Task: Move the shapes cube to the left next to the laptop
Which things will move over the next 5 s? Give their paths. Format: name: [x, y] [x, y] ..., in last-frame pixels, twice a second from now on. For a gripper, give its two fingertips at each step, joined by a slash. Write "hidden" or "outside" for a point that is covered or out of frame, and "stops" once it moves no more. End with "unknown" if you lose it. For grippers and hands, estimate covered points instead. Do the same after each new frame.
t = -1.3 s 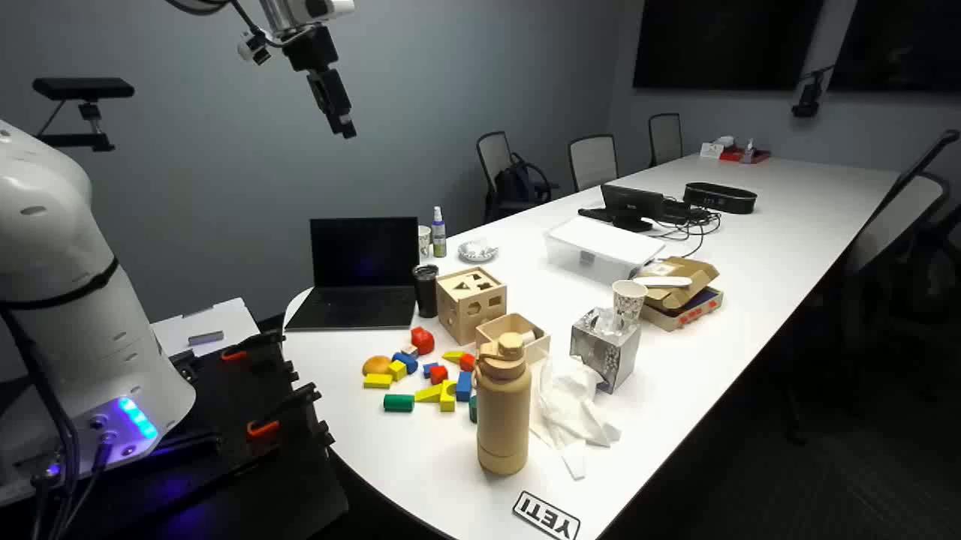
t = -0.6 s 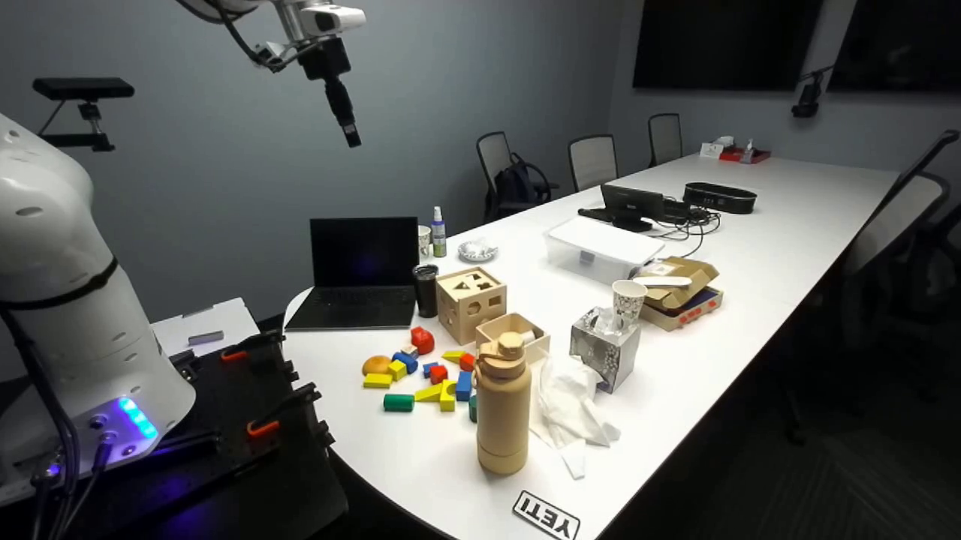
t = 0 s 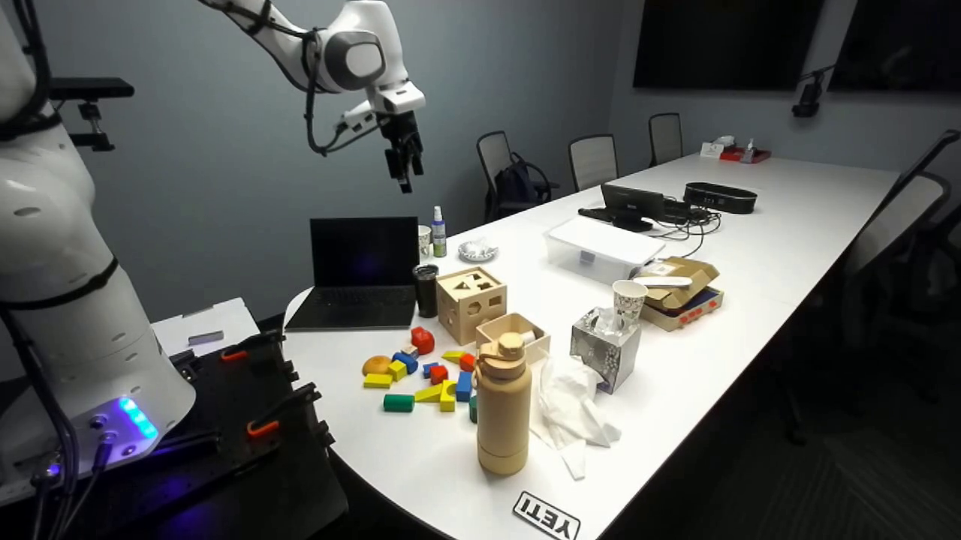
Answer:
gripper: [409, 191]/[419, 174] [452, 228]/[470, 208] [447, 255]/[472, 239] [441, 274]/[469, 261] [431, 287]/[460, 277] [430, 292]/[460, 282] [429, 295]/[458, 286] [428, 295]/[458, 287] [427, 295]/[457, 287] [423, 295]/[453, 288] [413, 296]/[443, 291]

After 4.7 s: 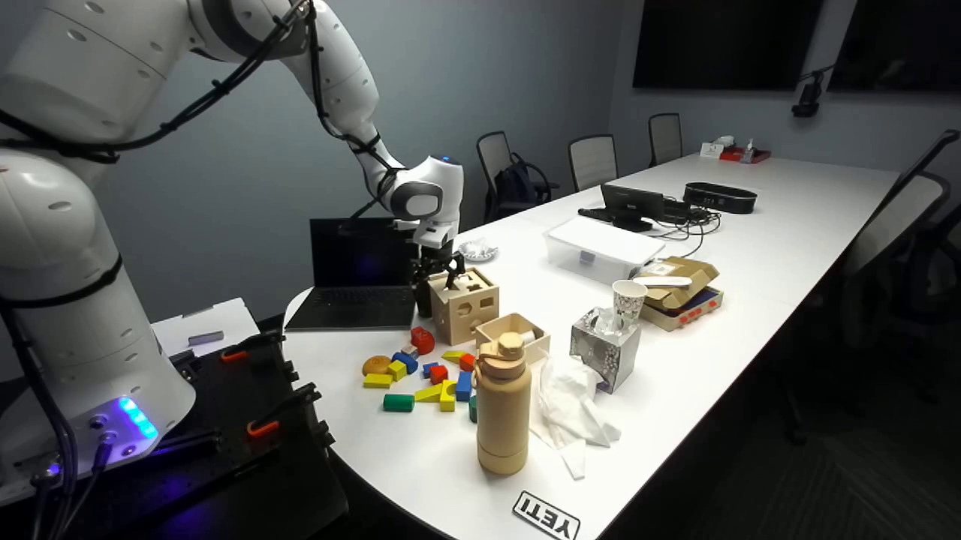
wooden shape sorter cube: [464, 305] [454, 306] [447, 306] [442, 307] [433, 307] stops
red toy fruit: [422, 341] [422, 342] [420, 342] [409, 342] [403, 342] stops
gripper: [419, 296]/[449, 289] [407, 296]/[437, 292] [398, 297]/[429, 295] [390, 295]/[421, 294] [382, 292]/[413, 291] [375, 288]/[404, 287] [369, 286]/[398, 285] [363, 284]/[393, 284] [361, 275]/[391, 274] [363, 252]/[393, 247] [378, 223]/[408, 212]

